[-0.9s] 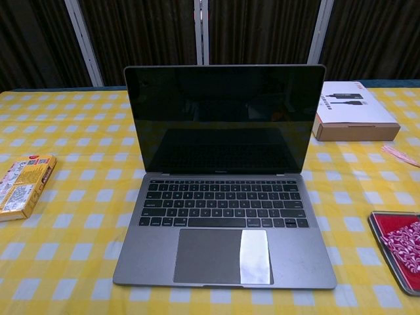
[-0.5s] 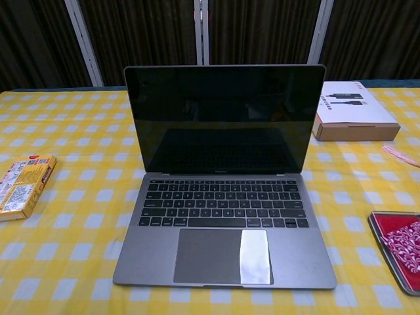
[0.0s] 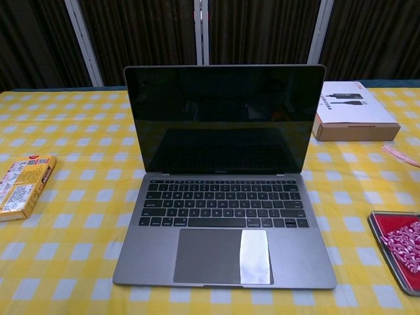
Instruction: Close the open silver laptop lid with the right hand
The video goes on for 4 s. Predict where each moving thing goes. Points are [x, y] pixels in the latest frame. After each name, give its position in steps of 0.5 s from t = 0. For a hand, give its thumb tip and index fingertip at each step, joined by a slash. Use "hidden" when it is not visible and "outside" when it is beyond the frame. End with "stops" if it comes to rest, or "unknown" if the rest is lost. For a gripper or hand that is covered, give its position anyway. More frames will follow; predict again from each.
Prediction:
silver laptop: [224, 176] [224, 176] [224, 176] [224, 176] [224, 190] [225, 215] [225, 232] stops
five-fingered robot hand: outside outside [289, 36]/[248, 45] [274, 50]/[235, 68] [258, 70]/[220, 99] [270, 129]/[232, 160] [289, 186]/[253, 215] [292, 180]/[255, 205] [351, 141]/[304, 87]

